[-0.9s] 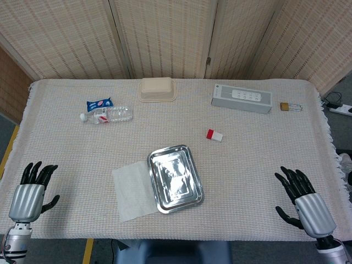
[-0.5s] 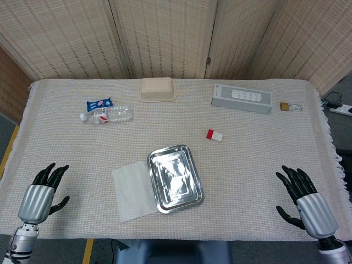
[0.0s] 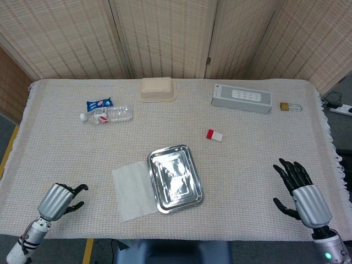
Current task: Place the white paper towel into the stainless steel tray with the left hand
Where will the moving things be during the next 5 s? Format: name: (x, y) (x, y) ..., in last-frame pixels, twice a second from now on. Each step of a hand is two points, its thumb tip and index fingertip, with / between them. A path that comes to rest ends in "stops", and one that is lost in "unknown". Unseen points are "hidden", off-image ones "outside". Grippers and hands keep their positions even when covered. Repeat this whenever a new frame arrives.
white paper towel: (135, 191) (135, 191) (135, 191) (136, 190) (134, 188) (122, 174) (145, 172) (168, 176) (174, 179) stops
left robot hand: (83, 202)/(87, 189) (107, 206)/(109, 195) (117, 202)/(118, 194) (123, 202)/(127, 193) (120, 197)/(122, 192) (109, 181)/(111, 176) (134, 178)/(136, 175) (156, 180)/(157, 178) (163, 183)/(169, 175) (159, 190)/(172, 176) (146, 193)/(159, 180)
right robot hand: (274, 199)/(273, 165) (279, 196)/(282, 162) (283, 197)/(287, 163) (288, 196)/(294, 161) (287, 197)/(293, 163) (284, 199)/(288, 164) (289, 198)/(296, 162) (296, 199)/(305, 162) (300, 201)/(312, 164) (296, 201)/(306, 164) (293, 201)/(301, 166)

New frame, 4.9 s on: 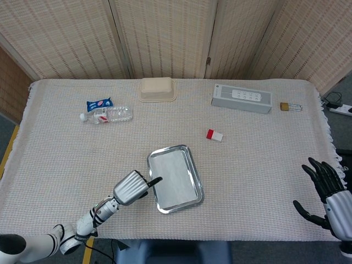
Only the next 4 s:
left robot hand: (148, 193)/(162, 178) (139, 194)/(150, 186) (141, 196)/(153, 188) (149, 201)/(161, 192) (152, 204)/(163, 196) (156, 203)/(168, 194) (149, 196)/(162, 185) (91, 198)/(101, 170) (26, 215)/(31, 166)
right robot hand: (294, 201)/(302, 166) (290, 201)/(296, 166) (290, 200)/(297, 165) (292, 201)/(299, 165) (295, 201)/(304, 164) (295, 200)/(304, 163) (295, 199)/(303, 163) (288, 198)/(293, 163) (281, 196)/(283, 162)

